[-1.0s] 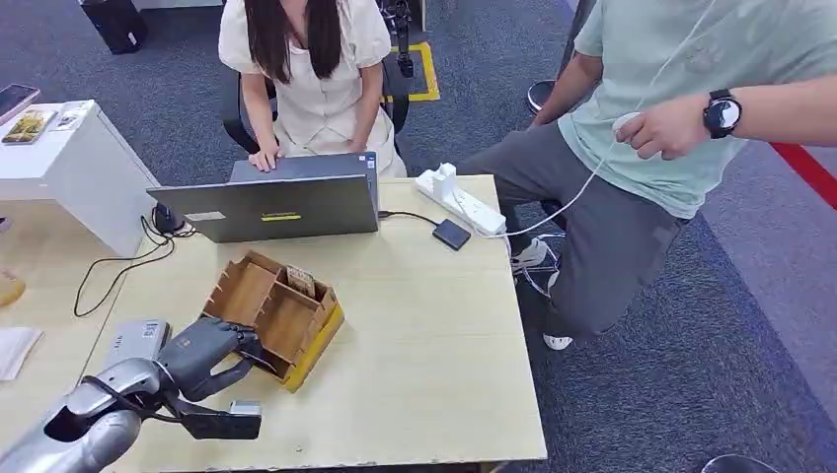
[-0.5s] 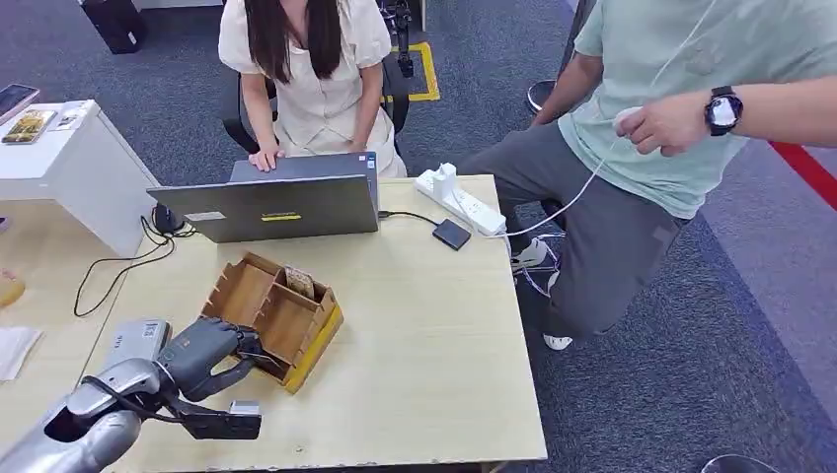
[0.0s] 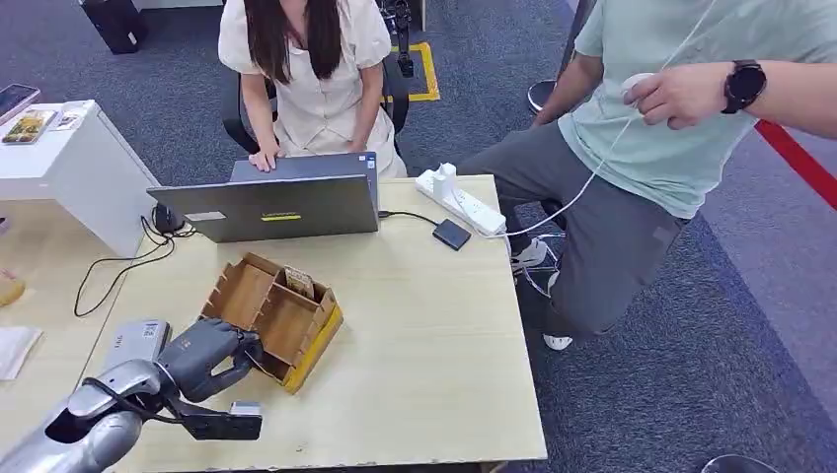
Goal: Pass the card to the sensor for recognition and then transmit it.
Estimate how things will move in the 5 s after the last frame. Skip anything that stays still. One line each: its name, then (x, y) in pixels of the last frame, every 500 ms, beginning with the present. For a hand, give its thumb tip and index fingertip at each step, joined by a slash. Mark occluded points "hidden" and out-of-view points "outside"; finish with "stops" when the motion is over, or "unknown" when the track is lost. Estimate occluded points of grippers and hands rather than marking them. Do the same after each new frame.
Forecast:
small yellow card: (255, 361) (262, 362) (241, 288) (225, 229) (216, 55) (217, 35) (216, 37) (269, 74) (314, 103) (325, 97) (335, 103)
white handheld controller: (645, 90) (668, 40) hidden (588, 1) (562, 7) (562, 16) (566, 16) (669, 120) (751, 204) hidden hidden
black robot hand: (250, 362)/(260, 349) (255, 350)/(264, 342) (232, 273)/(243, 266) (213, 210)/(224, 200) (205, 48)/(201, 26) (205, 30)/(196, 10) (220, 48)/(204, 14) (176, 39)/(163, 9) (122, 45)/(110, 22) (47, 99)/(31, 88) outside
woman's left hand (as seen in image): (282, 155)/(273, 169) (282, 155)/(275, 169) (282, 155)/(274, 169) (265, 132)/(256, 142) (228, 81)/(207, 105) (232, 57)/(216, 69) (218, 46)/(200, 60) (272, 77)/(266, 88) (313, 106)/(316, 116) (306, 129)/(306, 146) (313, 155)/(320, 166)
man's right hand (as seen in image): (641, 80)/(624, 101) (667, 29)/(646, 54) (645, 11)/(631, 26) (600, 0)/(586, 12) (565, 0)/(564, 26) (557, 7)/(562, 38) (558, 8)/(566, 42) (644, 112)/(681, 146) (713, 196)/(773, 229) outside outside

